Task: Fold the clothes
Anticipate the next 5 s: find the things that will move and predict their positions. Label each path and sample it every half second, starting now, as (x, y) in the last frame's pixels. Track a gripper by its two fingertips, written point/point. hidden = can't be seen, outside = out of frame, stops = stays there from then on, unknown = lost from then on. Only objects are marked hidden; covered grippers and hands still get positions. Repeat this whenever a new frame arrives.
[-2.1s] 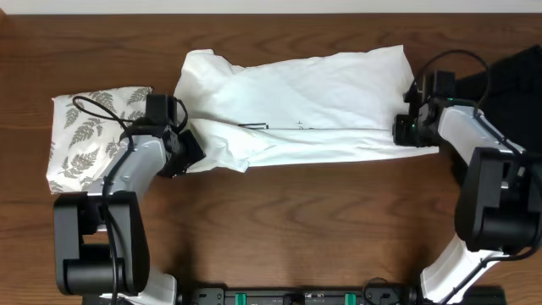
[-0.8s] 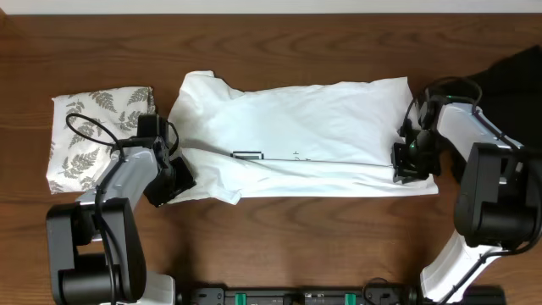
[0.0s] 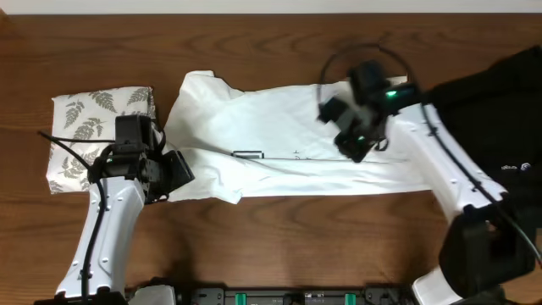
robot's left gripper: (169, 183)/(190, 171) (203, 176)/(220, 170) (221, 186)/(238, 182) stops
robot's right gripper: (339, 153)/(345, 145) (310, 182)/(314, 175) (306, 188)/(314, 176) (307, 178)/(315, 166) (304, 181)/(312, 167) (303, 180)/(310, 168) (308, 171)/(309, 170) (307, 145)/(307, 145) (318, 148)/(336, 130) (358, 175)/(373, 169) (383, 172)/(405, 180)

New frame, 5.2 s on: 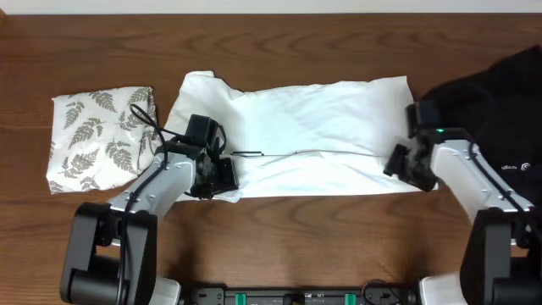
white t-shirt: (296, 140) (296, 140) (296, 140) (296, 140) (295, 138) (295, 137) (295, 138) (294, 139) (293, 143) (294, 152) (295, 154)
robot's left gripper: (220, 189)/(238, 184) (220, 189)/(238, 184) (220, 189)/(238, 185) (220, 189)/(238, 185) (220, 189)/(238, 185) (221, 189)/(238, 185) (221, 189)/(238, 185) (221, 189)/(238, 185) (219, 197)/(236, 192) (217, 205)/(234, 200) (216, 199)/(234, 195)
robot's right gripper: (393, 171)/(415, 181) (403, 174)/(424, 186) (403, 168)/(419, 177) (406, 168)/(406, 168) (411, 142)/(411, 142) (423, 143)/(424, 143) (434, 143)/(437, 145) (401, 151)/(403, 152) (401, 170)/(404, 170) (403, 187)/(404, 187) (405, 191)/(408, 192)

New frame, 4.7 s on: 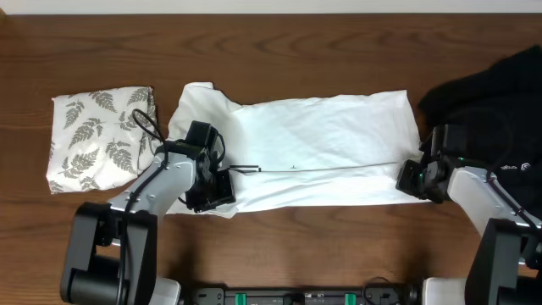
robot's left gripper: (216, 206)/(234, 201) (216, 171)/(234, 169) (193, 119)/(215, 115) (184, 79)/(203, 74) (185, 77)/(204, 73) (186, 85)/(204, 80) (189, 85)/(205, 81) (199, 97)/(199, 97) (199, 108)/(199, 108) stops
robot's right gripper: (404, 188)/(405, 188) (413, 157)/(427, 162) (414, 115)/(439, 119) (403, 94)/(427, 98) (396, 96)/(420, 99) (389, 95)/(413, 98) (390, 96)/(412, 98) (392, 94)/(413, 96) (393, 87)/(416, 90) (398, 98)/(417, 102) (396, 101)/(413, 104)

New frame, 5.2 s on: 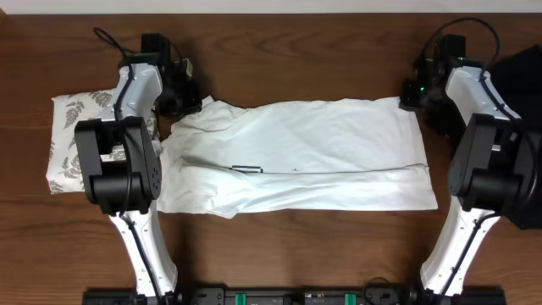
white t-shirt: (296, 157) (296, 157) (296, 158) (295, 162) (295, 168) (295, 173) (297, 177) stops
robot's left gripper: (199, 109)/(199, 109) (197, 111)/(198, 111) (193, 115)/(194, 115) (184, 121)/(185, 121) (177, 135)/(177, 135) (177, 149)/(178, 149) (176, 159)/(177, 158) (181, 178)/(182, 178) (175, 184)/(186, 178) stops
robot's right gripper: (401, 106)/(404, 106) (402, 112)/(402, 112) (413, 111)/(413, 111) (420, 126)/(420, 126) (421, 140)/(421, 140) (426, 154)/(426, 154) (443, 162)/(443, 162) (443, 162)/(445, 163) (442, 161)/(450, 164) (419, 153)/(419, 154) (410, 172)/(411, 172)

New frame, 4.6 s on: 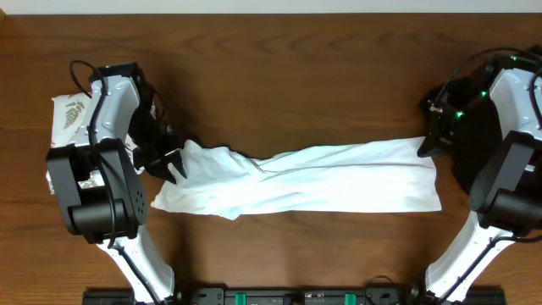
robot's left gripper: (177, 182)/(185, 178) (176, 183)/(185, 178) (173, 177)/(186, 171) (217, 135)/(224, 136) (224, 171)/(229, 170) (213, 186)/(218, 183) (210, 188)/(217, 183) (210, 188)/(217, 182) stops
robot's right gripper: (419, 155)/(419, 155) (409, 172)/(410, 172) (408, 171)/(409, 171) (408, 171)/(409, 171) (408, 171)/(409, 171) (408, 171)/(409, 171) (408, 171)/(409, 171) (408, 171)/(410, 172) (433, 160)/(439, 162) (435, 163)/(443, 166) (421, 174)/(439, 181)

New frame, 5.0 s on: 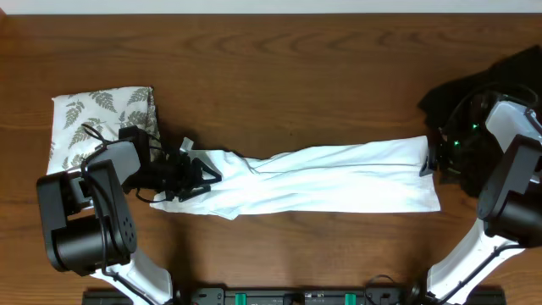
white t-shirt: (299, 180) (299, 180) (298, 179) (305, 175) (318, 171) (341, 167) (330, 169) (313, 171) (307, 173) stops
robot's left gripper: (209, 187)/(219, 179) (209, 187)/(219, 179) (209, 187)/(219, 179) (195, 182)/(218, 168) (189, 173)/(213, 162) stops
robot's right gripper: (421, 174)/(439, 181) (418, 178)/(429, 183) (420, 179)/(420, 179) (418, 170)/(418, 170) (443, 154)/(443, 154) (470, 143)/(470, 143) (435, 139)/(435, 139) (384, 143)/(384, 143) (362, 153)/(362, 153) (357, 155)/(357, 155) (351, 154)/(351, 154)

